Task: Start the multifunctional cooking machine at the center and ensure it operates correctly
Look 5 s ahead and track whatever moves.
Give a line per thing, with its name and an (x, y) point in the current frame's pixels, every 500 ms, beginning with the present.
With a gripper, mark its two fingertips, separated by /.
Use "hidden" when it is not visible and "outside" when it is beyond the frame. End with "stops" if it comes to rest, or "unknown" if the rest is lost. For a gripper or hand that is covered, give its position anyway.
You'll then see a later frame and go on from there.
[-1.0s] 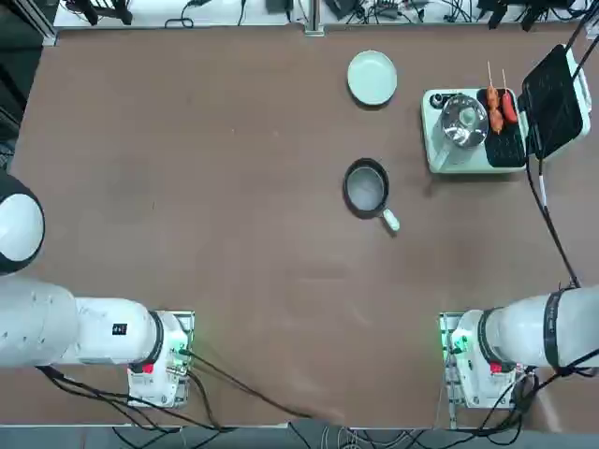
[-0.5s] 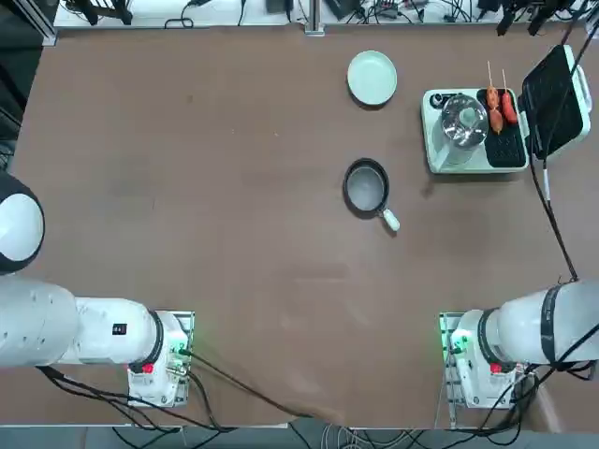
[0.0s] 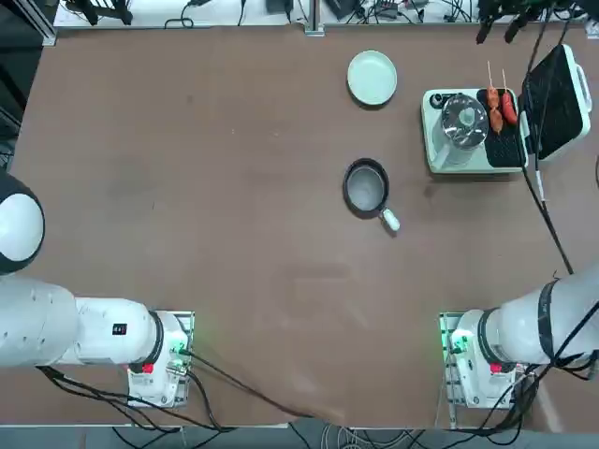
right gripper: (479, 43)/(508, 42) (460, 57)/(486, 56) (447, 71)/(472, 71) (435, 85)/(457, 86) (427, 95)/(446, 97) (427, 95)/(446, 99) (428, 96)/(444, 100) (430, 98)/(442, 101) stops

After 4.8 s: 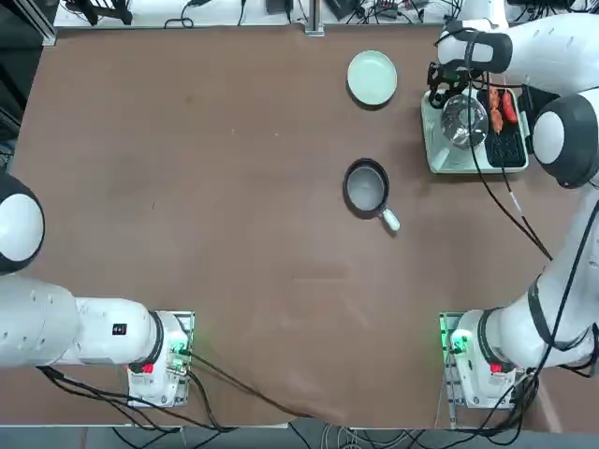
right gripper: (431, 100)/(441, 103) (431, 101)/(441, 103) (432, 102)/(440, 103) (432, 103)/(440, 103) (433, 104)/(440, 103) (433, 105)/(440, 102) (434, 106)/(439, 101) (434, 106)/(438, 100) (434, 105)/(438, 99) (445, 93)/(451, 86) (458, 65)/(472, 58)

